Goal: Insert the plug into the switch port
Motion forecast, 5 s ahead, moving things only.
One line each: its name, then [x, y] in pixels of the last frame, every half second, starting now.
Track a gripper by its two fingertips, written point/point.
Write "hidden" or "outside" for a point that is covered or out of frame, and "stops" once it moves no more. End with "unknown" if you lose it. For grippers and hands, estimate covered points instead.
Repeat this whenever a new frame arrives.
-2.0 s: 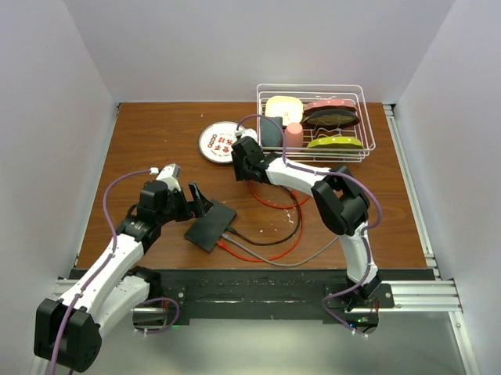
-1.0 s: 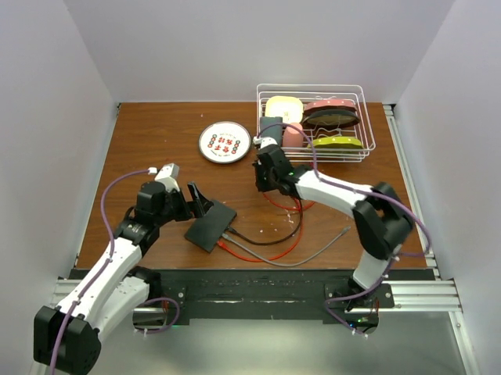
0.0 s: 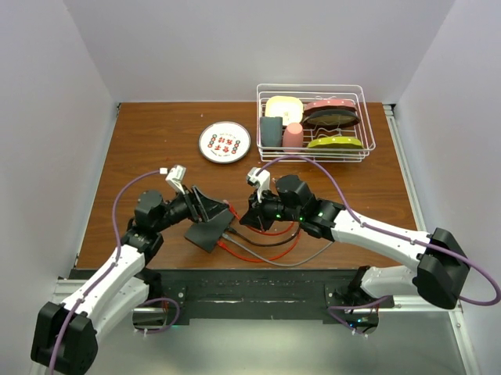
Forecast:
robot's left gripper: [218, 203]/[228, 205] [229, 207]/[235, 209] [234, 206]/[234, 206] [223, 202]/[223, 201] [221, 203]/[221, 203] [221, 204]/[221, 204] [221, 204]/[221, 204] [214, 207]/[226, 200] [206, 201]/[223, 194] [196, 201]/[216, 194] [197, 207]/[217, 200]
robot's right gripper: [240, 221]/[240, 221] [239, 224]/[239, 224] [241, 229]/[243, 227] [229, 220]/[245, 204] [217, 221]/[229, 211] [218, 216]/[226, 209] [221, 215]/[223, 214] [222, 215]/[223, 214] [233, 218]/[234, 217] [254, 216]/[255, 215] [249, 229]/[251, 227]

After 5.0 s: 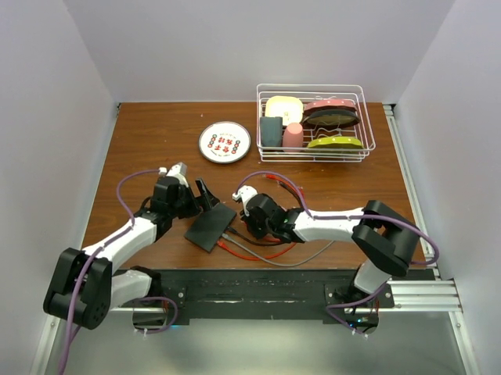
short red network cable: [279, 227] [275, 226] [271, 226] [270, 226] [269, 225] [268, 224] [268, 223] [268, 222] [267, 221] stops
black network cable: [280, 225] [280, 225] [279, 224] [279, 224] [279, 223] [279, 222] [279, 221] [279, 220] [278, 219] stops
robot's right gripper: [249, 229]/[251, 227] [244, 228]/[245, 226] [239, 229]/[240, 228] [239, 228]/[240, 227] [237, 228]/[239, 227] [238, 227]/[239, 225] [239, 225]/[241, 224] [240, 224]/[241, 222] [239, 224]/[240, 222] [236, 220]/[237, 219] [234, 219]/[235, 217]

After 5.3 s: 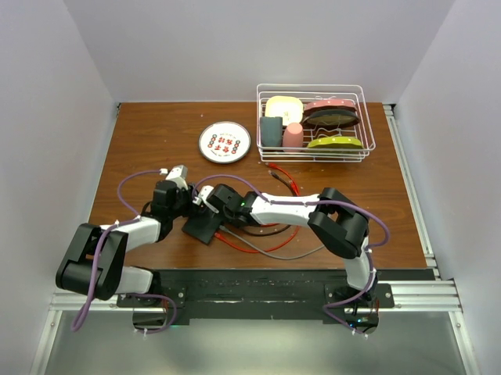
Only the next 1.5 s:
robot's left gripper: [202, 205]/[210, 204] [198, 205]/[213, 203] [180, 196]/[204, 191] [166, 187]/[191, 183]
robot's right gripper: [234, 217]/[235, 216] [234, 216]/[235, 214] [225, 205]/[237, 195] [237, 200]/[262, 185]

